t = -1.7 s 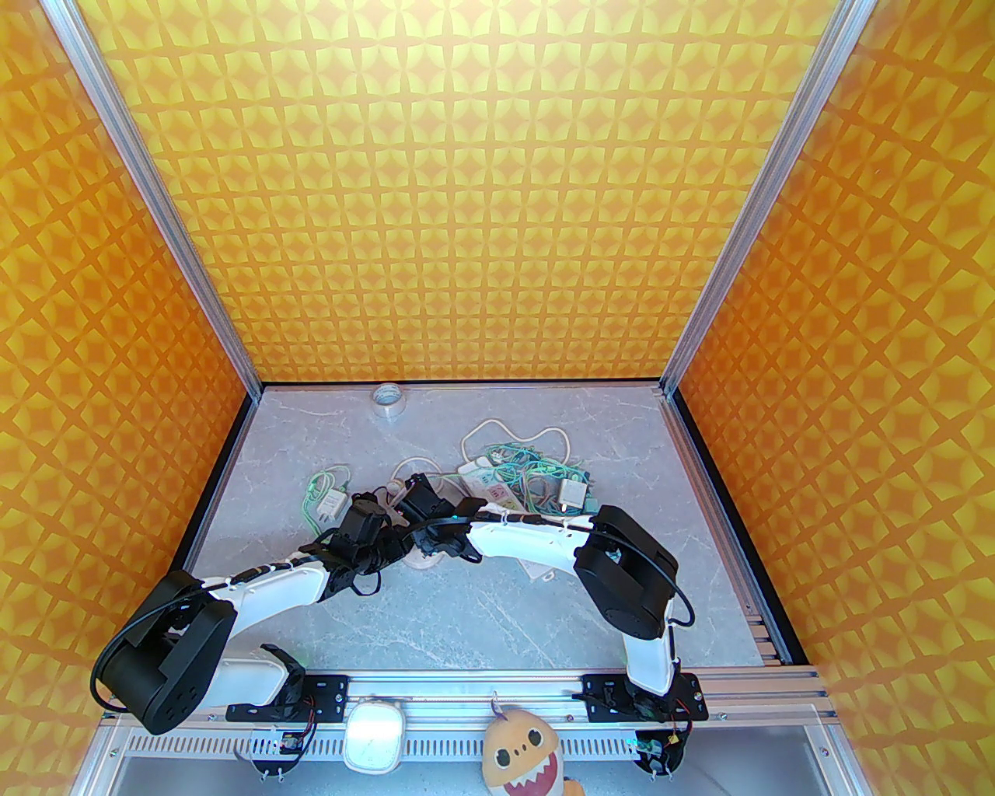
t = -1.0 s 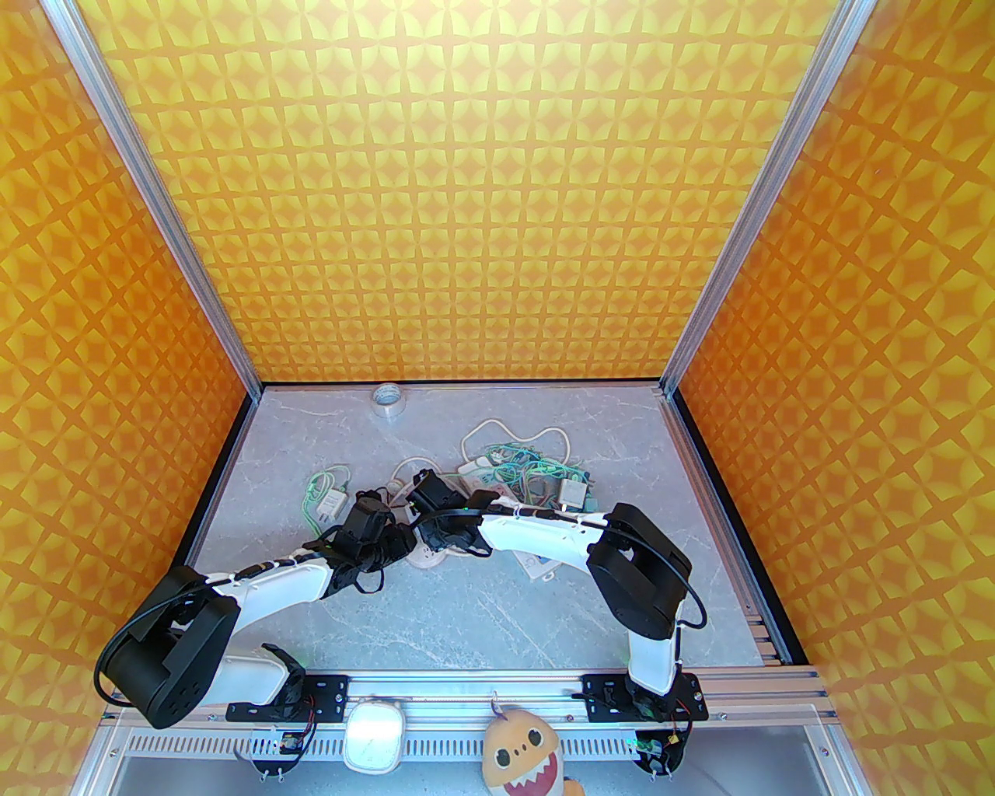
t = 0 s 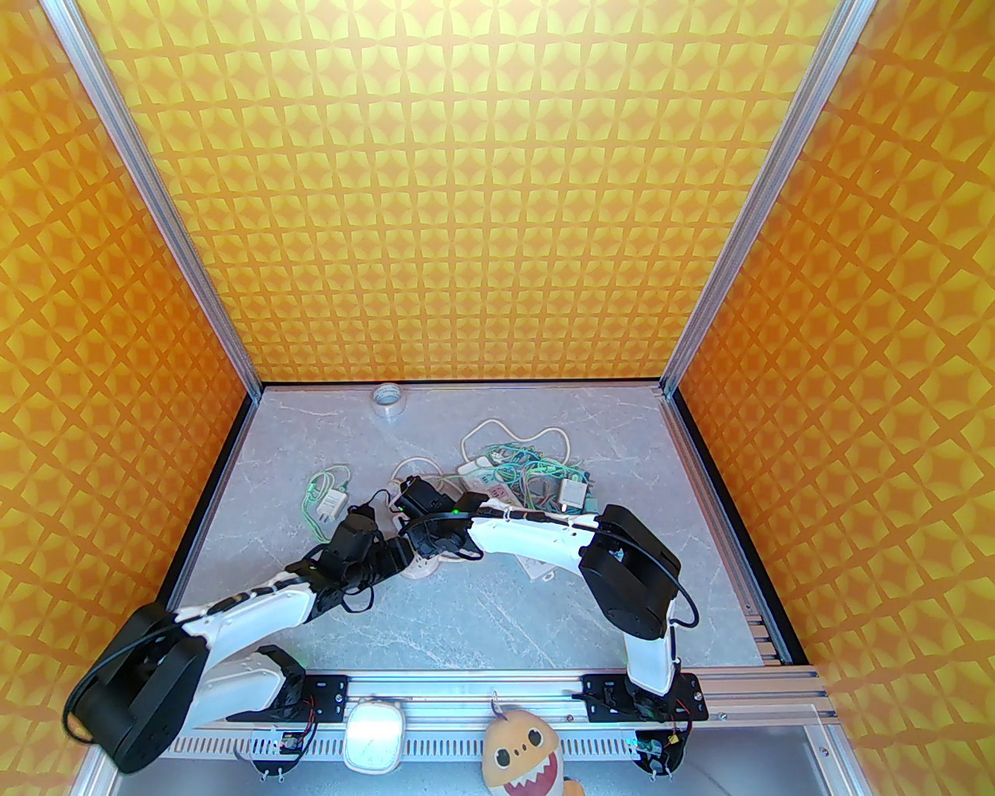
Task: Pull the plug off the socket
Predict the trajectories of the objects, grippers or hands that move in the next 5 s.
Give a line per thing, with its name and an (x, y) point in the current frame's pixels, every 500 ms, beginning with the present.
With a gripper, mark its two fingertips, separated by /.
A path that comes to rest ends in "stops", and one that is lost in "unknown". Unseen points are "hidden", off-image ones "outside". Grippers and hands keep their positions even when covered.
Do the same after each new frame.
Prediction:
white charger plug with black cable: (404, 529) hidden (417, 521) hidden (421, 519) hidden hidden (424, 521) (410, 529) stops
right gripper: (421, 553)/(415, 538) (426, 551)/(420, 536) (431, 548)/(425, 532) (431, 548)/(424, 532) (436, 545)/(429, 530) (431, 549)/(425, 533) (432, 547)/(426, 531) (438, 541)/(432, 525) (448, 521)/(443, 505) (434, 494)/(429, 479) (426, 483)/(426, 469)

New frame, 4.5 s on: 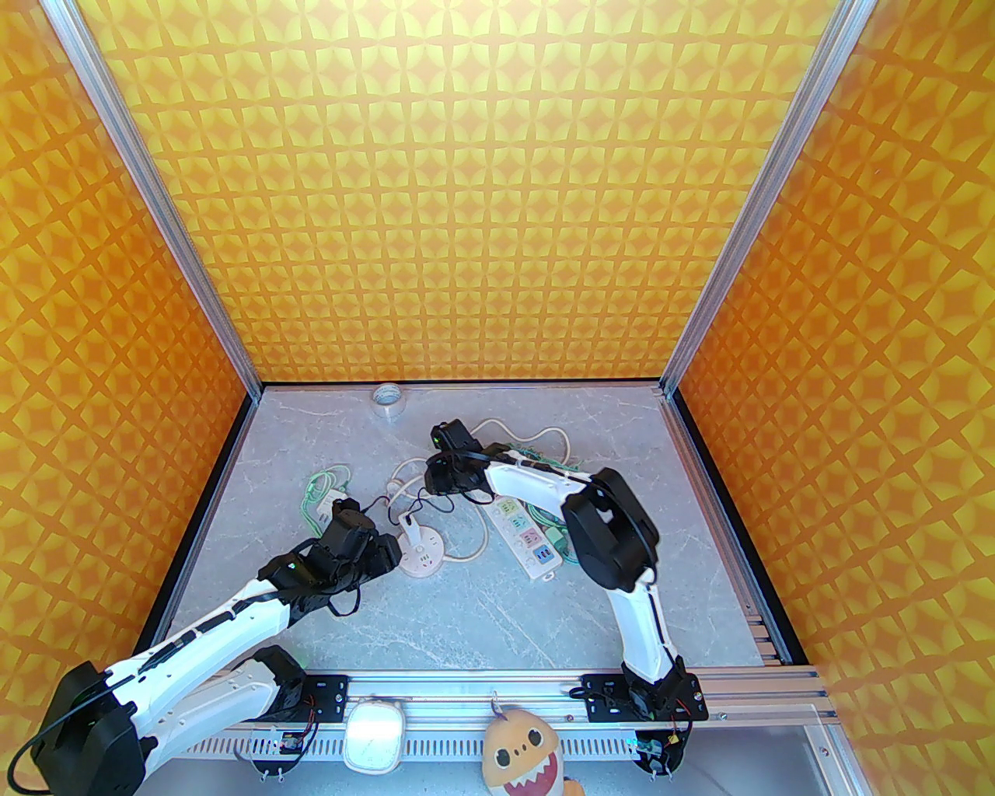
round pink power socket: (420, 550) (420, 550) (420, 550) (420, 550) (415, 542) (413, 538) (406, 541) (396, 547) stops
green charger plug: hidden (432, 487) (432, 485) (432, 485) (432, 484) hidden hidden (445, 504) stops
left gripper: (392, 538)/(400, 561) (387, 541)/(395, 564) (390, 538)/(397, 563) (401, 528)/(413, 552) (401, 520)/(422, 538) (402, 521)/(425, 532) (401, 525)/(423, 532) (390, 533)/(412, 539) (389, 532)/(412, 538) (382, 529)/(404, 533) (383, 529)/(405, 534)
right gripper: (434, 494)/(429, 479) (426, 483)/(426, 469) (430, 491)/(427, 464) (451, 520)/(447, 492) (463, 533)/(460, 505) (464, 535)/(461, 507) (466, 534)/(463, 506) (452, 522)/(449, 494) (449, 526)/(446, 497) (441, 535)/(438, 508) (432, 545)/(429, 520)

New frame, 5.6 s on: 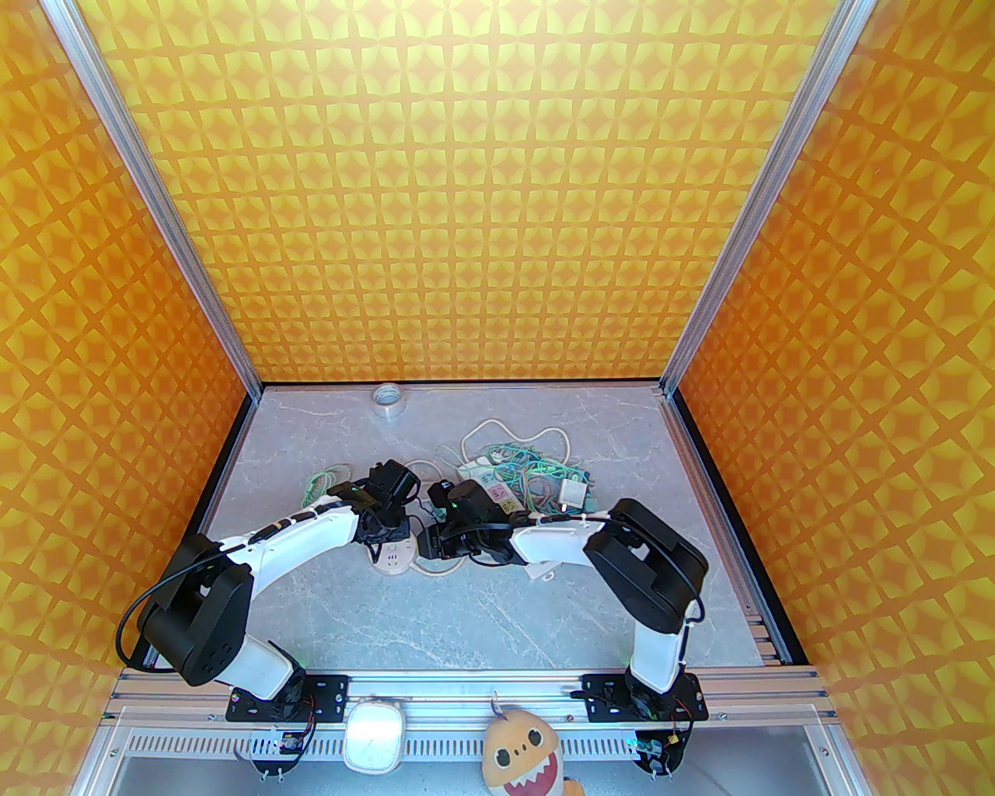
right gripper: (421, 558)/(417, 533) (412, 550)/(409, 526) (410, 550)/(407, 527) (409, 549)/(407, 527) (408, 549)/(406, 527) stops

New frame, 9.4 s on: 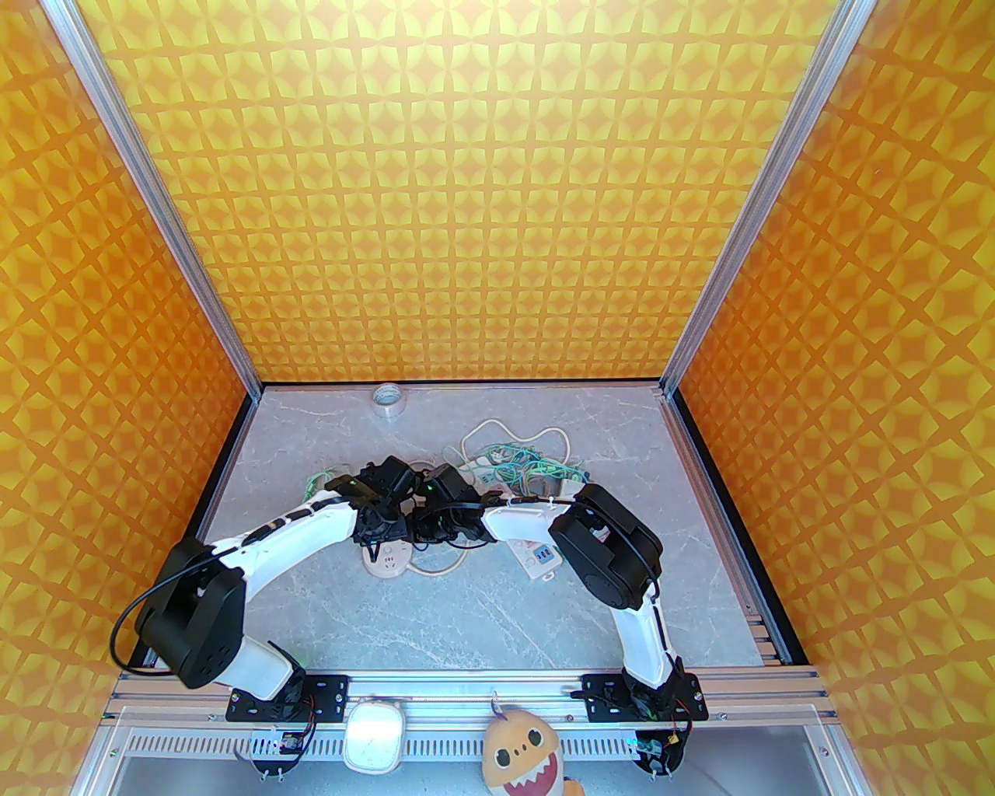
left gripper: (381, 532)/(403, 536) (384, 524)/(406, 529) (378, 507)/(399, 507) (360, 453)/(379, 447) (363, 451)/(381, 441) (364, 456)/(381, 443) (352, 462)/(380, 434) (327, 470)/(364, 436) (292, 498)/(330, 479) (278, 504)/(318, 495) (284, 493)/(326, 487)
right gripper: (403, 543)/(401, 521) (403, 543)/(401, 521) (414, 545)/(411, 522) (451, 527)/(447, 498) (462, 522)/(459, 492) (465, 521)/(462, 491) (465, 521)/(462, 491) (480, 516)/(490, 491) (527, 502)/(576, 491) (561, 488)/(628, 487) (576, 480)/(641, 483)

